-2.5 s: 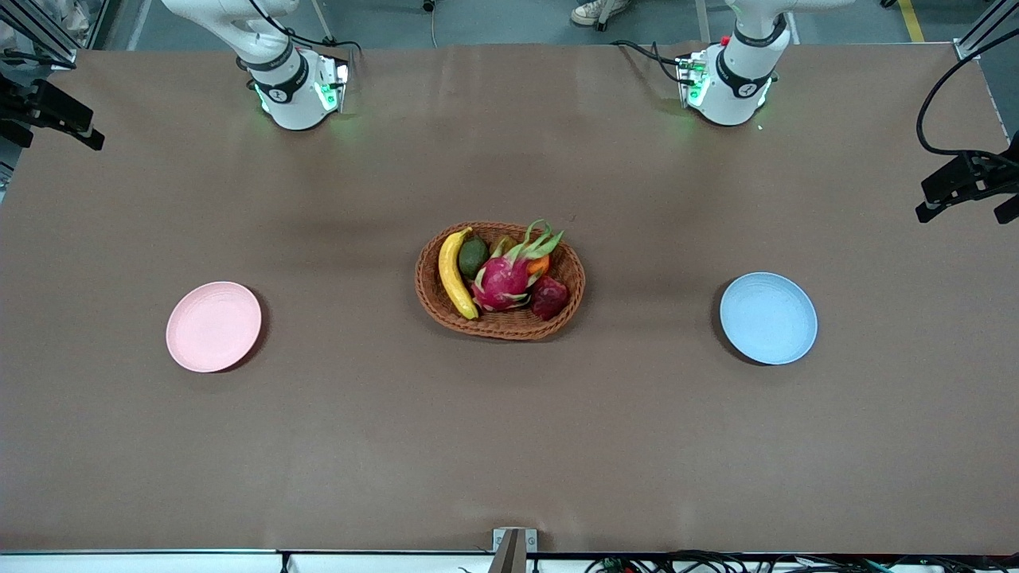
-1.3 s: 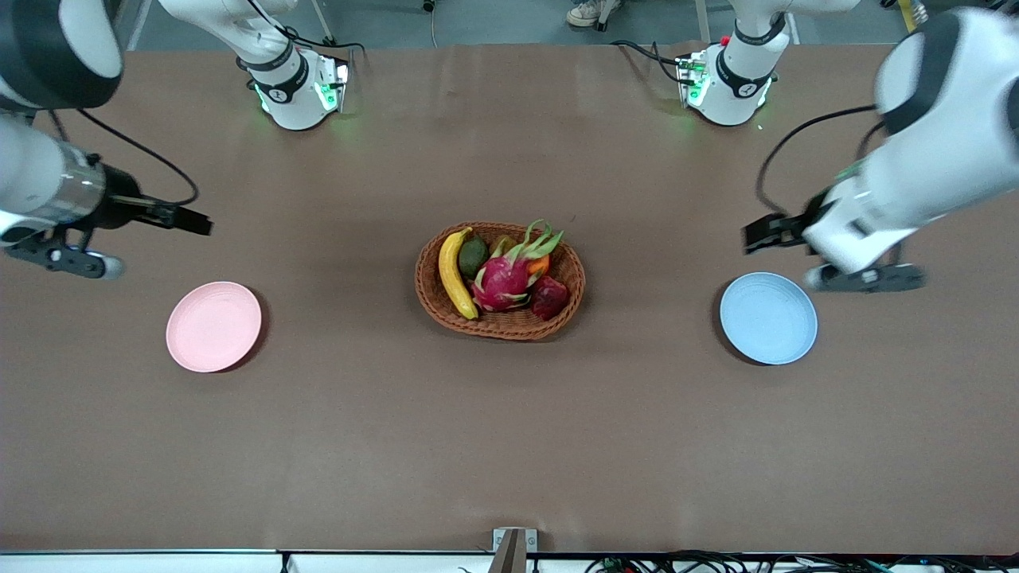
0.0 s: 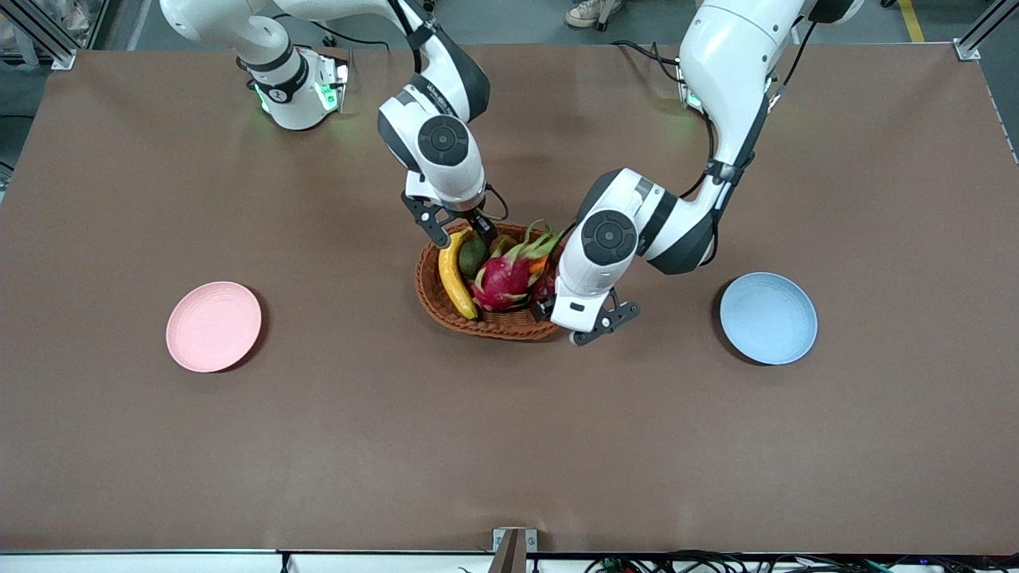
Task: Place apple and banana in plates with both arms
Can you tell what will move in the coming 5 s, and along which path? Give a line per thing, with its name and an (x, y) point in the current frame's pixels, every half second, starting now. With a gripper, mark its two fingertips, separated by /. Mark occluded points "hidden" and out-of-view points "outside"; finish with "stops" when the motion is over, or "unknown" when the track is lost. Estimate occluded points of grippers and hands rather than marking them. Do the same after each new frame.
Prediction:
yellow banana: (452, 274) (452, 274) (452, 274) (452, 274) (452, 274) (452, 274) (446, 277) (414, 281) (297, 306) (227, 321) (208, 326)
dark red apple: (548, 298) hidden hidden hidden hidden (653, 301) (721, 297) (778, 297) (770, 307) stops
robot's left gripper: (546, 315)/(584, 294) (536, 305)/(574, 286) (534, 303)/(571, 285) (532, 302)/(562, 286) (537, 299)/(566, 282) (608, 306)/(641, 288) (718, 300)/(754, 287) (766, 298)/(800, 291) (754, 308)/(788, 303) (758, 310)/(791, 305) (761, 314)/(803, 307)
robot's right gripper: (460, 204)/(484, 234) (465, 210)/(481, 229) (464, 212)/(478, 231) (460, 218)/(473, 235) (460, 220)/(471, 235) (461, 223)/(469, 233) (456, 228)/(459, 231) (421, 222)/(424, 226) (266, 258)/(270, 260) (187, 275)/(191, 277) (172, 284)/(176, 285)

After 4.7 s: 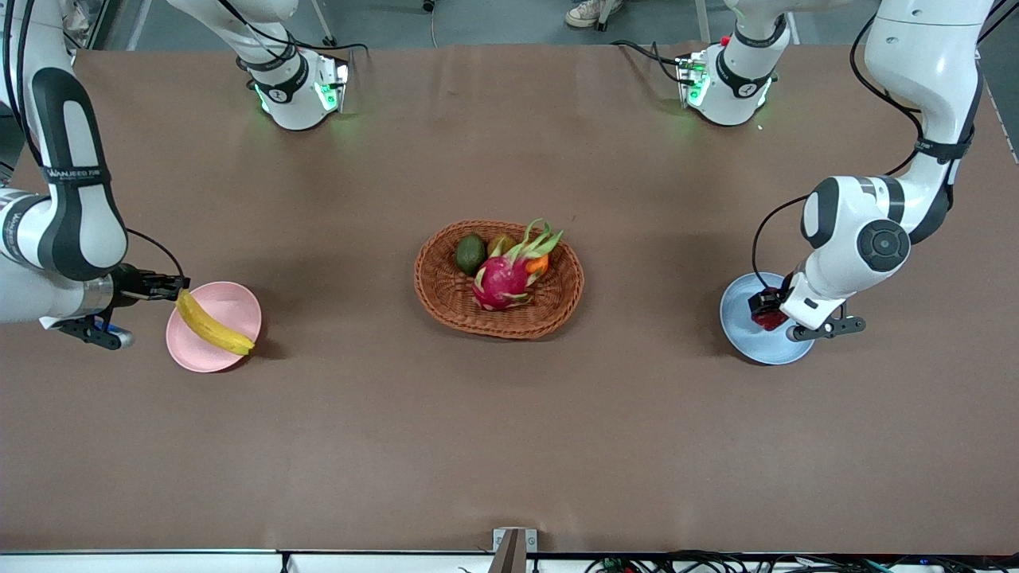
robot's left gripper: (757, 310)/(792, 304) (772, 307)/(815, 300) (811, 265)/(863, 259) (865, 238)/(928, 236) (892, 216)/(961, 217) stops
robot's right gripper: (181, 281)/(184, 282) (169, 282)/(177, 286) (144, 288)/(181, 300) (85, 296)/(134, 302) (39, 263)/(98, 266) (68, 266)/(130, 266) (57, 233)/(120, 239) (54, 195)/(117, 198) (43, 163)/(108, 164) (45, 162)/(110, 163) (41, 152)/(107, 153)

